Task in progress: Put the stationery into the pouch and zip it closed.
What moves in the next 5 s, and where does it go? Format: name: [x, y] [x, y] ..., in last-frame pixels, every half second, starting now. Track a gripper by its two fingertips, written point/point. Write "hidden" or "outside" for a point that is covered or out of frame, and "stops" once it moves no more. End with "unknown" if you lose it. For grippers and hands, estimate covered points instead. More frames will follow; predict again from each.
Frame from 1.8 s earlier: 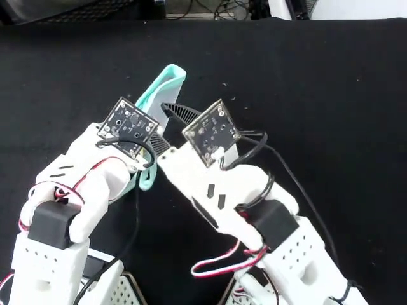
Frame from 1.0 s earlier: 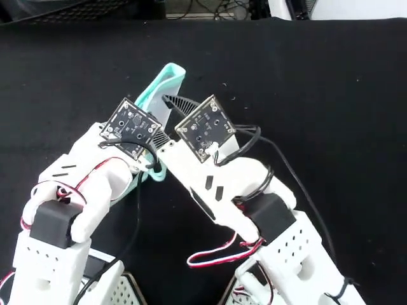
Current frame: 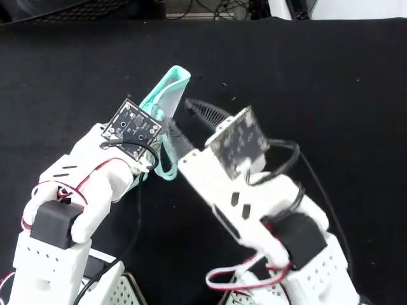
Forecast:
right gripper: [167, 117]/[186, 100] [155, 122]/[168, 102] [146, 121]/[161, 100] [156, 108]/[162, 103] [149, 117]/[163, 101] [152, 125]/[162, 105] [156, 132]/[161, 109] [156, 117]/[167, 103] [165, 108]/[170, 102] [175, 98]/[181, 91] [170, 103]/[180, 91]

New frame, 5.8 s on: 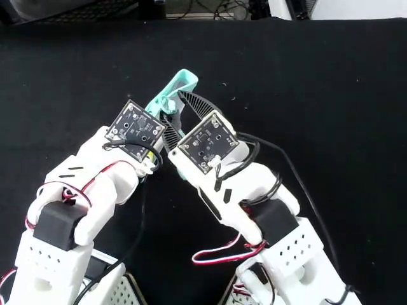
translucent pouch with mint trim: [151, 137] [149, 136] [149, 135] [152, 136] [157, 135] [158, 136] [158, 137] [159, 137] [160, 139] [162, 142] [164, 147]
left gripper: [152, 133]/[157, 137] [150, 132]/[155, 136] [149, 132]/[154, 136] [154, 134]/[159, 138] [160, 137]/[165, 141] [161, 138]/[166, 141] [162, 139]/[167, 142] [162, 139]/[167, 143] [163, 140]/[168, 144] [165, 141]/[170, 145] [167, 143]/[171, 147]
right gripper: [161, 112]/[178, 91] [159, 111]/[171, 95] [157, 111]/[165, 98] [162, 107]/[169, 94] [176, 96]/[184, 83] [190, 83]/[196, 73] [215, 72]/[222, 66] [213, 66]/[228, 59] [205, 72]/[220, 62] [200, 93]/[210, 82] [211, 109]/[221, 101]

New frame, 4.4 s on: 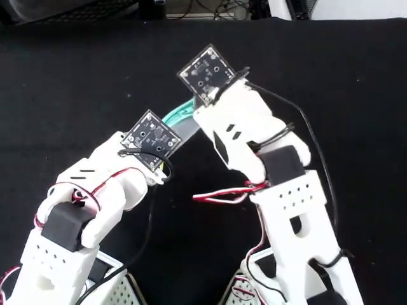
translucent pouch with mint trim: [161, 141] [165, 148] [163, 145] [164, 150] [163, 150] [162, 148] [162, 149] [161, 149] [161, 146] [161, 145] [163, 150]
left gripper: [164, 141]/[169, 145] [167, 143]/[171, 147] [167, 142]/[171, 147] [169, 147]/[174, 151] [169, 147]/[173, 151] [169, 147]/[173, 152] [169, 146]/[173, 150] [169, 145]/[173, 149] [167, 143]/[172, 147] [168, 143]/[172, 147] [173, 148]/[176, 153]
right gripper: [196, 88]/[207, 77] [212, 110]/[222, 102] [209, 105]/[217, 98] [215, 125]/[223, 118] [213, 126]/[238, 100] [211, 125]/[219, 117] [215, 135]/[226, 123] [215, 133]/[231, 116] [219, 117]/[241, 99] [232, 106]/[254, 89] [243, 108]/[261, 95]

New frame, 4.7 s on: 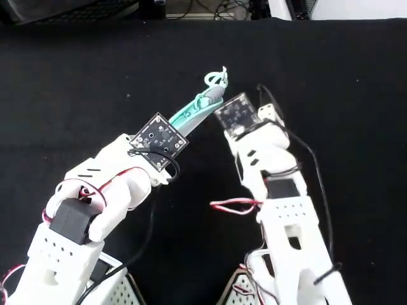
translucent pouch with mint trim: [161, 144] [164, 154] [167, 163] [168, 168] [168, 171] [169, 175] [169, 169] [187, 164] [210, 165] stops
left gripper: [168, 143]/[172, 147] [176, 152]/[179, 156] [184, 160]/[186, 165] [186, 164]/[188, 168] [186, 166]/[189, 171] [187, 168]/[189, 173] [184, 161]/[187, 166] [186, 157]/[190, 163] [185, 156]/[194, 167] [182, 151]/[198, 168] [207, 158]/[221, 179]
right gripper: [237, 101]/[259, 86] [246, 112]/[262, 102] [256, 123]/[265, 118] [253, 137]/[264, 128] [248, 152]/[262, 138] [243, 166]/[259, 147] [240, 163]/[251, 152] [234, 156]/[240, 151] [256, 159]/[262, 154] [306, 169]/[315, 162] [342, 180]/[350, 176]

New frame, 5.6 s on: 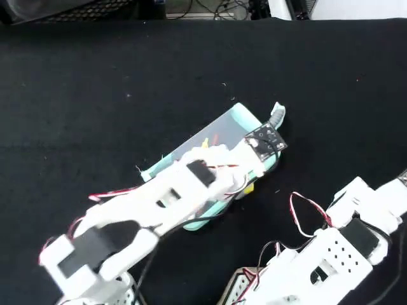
translucent pouch with mint trim: [212, 166] [208, 164] [184, 159] [151, 158] [148, 159] [148, 159] [147, 158] [142, 160] [137, 164] [131, 171] [130, 171]
left gripper: [236, 166]/[248, 191] [239, 164]/[253, 187] [218, 153]/[233, 172] [186, 143]/[200, 160] [184, 136]/[204, 152] [188, 129]/[210, 140] [183, 124]/[203, 132] [180, 124]/[199, 132] [177, 127]/[195, 135] [167, 131]/[183, 139] [161, 128]/[174, 136]
right gripper: [385, 193]/[392, 193] [389, 196]/[397, 196] [389, 196]/[397, 196] [381, 190]/[389, 190] [355, 176]/[363, 177] [349, 173]/[356, 175] [348, 173]/[356, 175] [336, 168]/[344, 170] [316, 154]/[326, 155] [272, 115]/[288, 113] [222, 104]/[240, 98]

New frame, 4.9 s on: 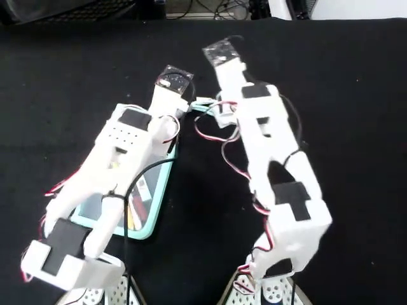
translucent pouch with mint trim: [130, 171] [130, 171] [131, 171] [135, 171] [142, 169] [150, 161] [162, 147] [159, 146] [145, 141] [143, 127] [149, 108]
left gripper: [162, 128]/[174, 137] [161, 128]/[173, 136] [161, 128]/[171, 135] [162, 128]/[172, 134] [161, 128]/[173, 135] [162, 130]/[177, 139] [169, 134]/[193, 148] [163, 133]/[193, 146] [172, 130]/[201, 143] [149, 114]/[179, 124] [135, 107]/[165, 116]
right gripper: [221, 105]/[241, 98] [223, 102]/[238, 97] [225, 99]/[234, 96] [213, 85]/[219, 83] [188, 57]/[194, 53] [189, 35]/[194, 30] [193, 19]/[199, 14] [190, 20]/[195, 12] [172, 29]/[179, 14] [171, 37]/[178, 22] [181, 40]/[189, 21]

